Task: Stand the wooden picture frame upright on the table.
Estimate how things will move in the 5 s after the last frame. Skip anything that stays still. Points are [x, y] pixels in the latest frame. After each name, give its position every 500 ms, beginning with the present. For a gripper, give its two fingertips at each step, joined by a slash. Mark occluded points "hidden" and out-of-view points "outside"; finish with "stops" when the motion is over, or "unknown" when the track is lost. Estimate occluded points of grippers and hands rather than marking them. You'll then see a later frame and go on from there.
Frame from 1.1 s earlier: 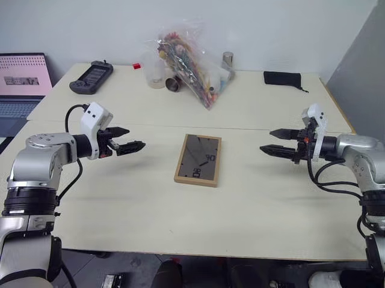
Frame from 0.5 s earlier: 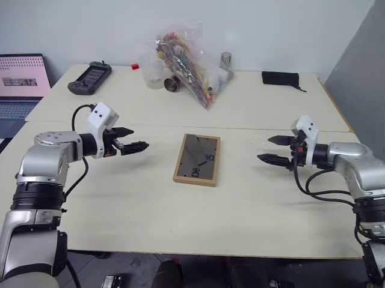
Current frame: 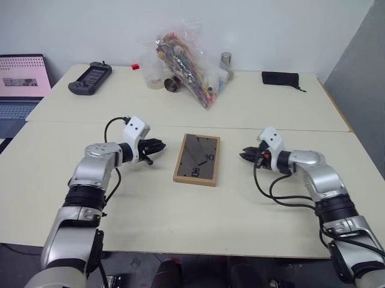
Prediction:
wooden picture frame: [198, 160] [199, 166] [201, 174] [201, 178] [201, 178] [199, 177] [189, 175] [189, 170] [192, 156] [195, 145] [194, 146]
left gripper: [166, 145]/[162, 141] [175, 157]/[174, 154] [177, 171]/[176, 169] [170, 176]/[168, 176] [172, 179]/[168, 181] [183, 185]/[177, 188] [187, 185]/[180, 189] [188, 186]/[184, 187] [191, 172]/[188, 174] [195, 162]/[191, 165] [192, 162]/[189, 165]
right gripper: [239, 154]/[242, 149] [228, 160]/[229, 157] [225, 167]/[226, 166] [236, 171]/[237, 169] [240, 173]/[241, 171] [224, 180]/[225, 178] [211, 181]/[212, 179] [216, 177]/[217, 175] [217, 162]/[222, 155] [208, 147]/[217, 131] [220, 155]/[229, 136]

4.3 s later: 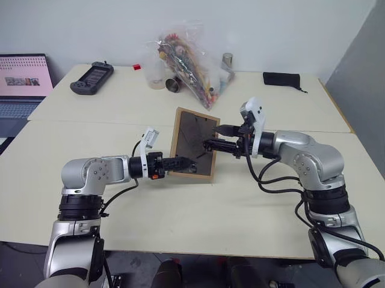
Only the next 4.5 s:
wooden picture frame: [195, 145] [194, 146] [193, 147] [197, 149] [200, 153] [198, 156] [212, 127] [200, 122] [196, 132] [196, 134]
left gripper: [196, 163]/[192, 165] [193, 162]/[190, 165] [191, 162]/[187, 164] [193, 161]/[190, 164] [197, 165]/[193, 168] [195, 164]/[190, 170] [175, 165]/[162, 160] [169, 156]/[149, 142] [168, 159]/[148, 145] [165, 151]/[145, 138]
right gripper: [203, 143]/[212, 129] [215, 152]/[224, 134] [227, 160]/[236, 140] [231, 160]/[236, 134] [218, 156]/[217, 134] [213, 154]/[211, 142] [219, 138]/[221, 129] [202, 139]/[207, 134] [196, 149]/[202, 143] [219, 165]/[227, 151]

